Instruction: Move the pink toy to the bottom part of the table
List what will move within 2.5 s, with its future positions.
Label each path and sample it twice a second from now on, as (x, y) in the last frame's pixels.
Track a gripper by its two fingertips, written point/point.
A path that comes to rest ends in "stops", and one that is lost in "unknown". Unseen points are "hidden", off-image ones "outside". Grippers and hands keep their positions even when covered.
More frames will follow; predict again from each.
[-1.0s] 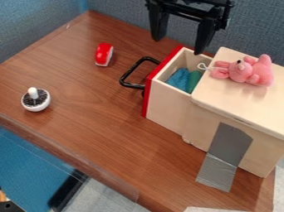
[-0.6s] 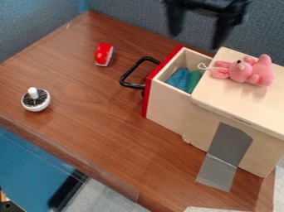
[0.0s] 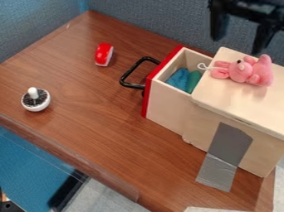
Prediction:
pink plush bunny: (246, 71) (246, 71) (244, 69) (237, 64) (213, 80) (185, 101)
black robot gripper: (216, 40)/(256, 54) (223, 64)/(259, 81) (222, 69)/(251, 85) (218, 69)/(236, 79) (191, 88)/(207, 98) (158, 112)/(174, 123)

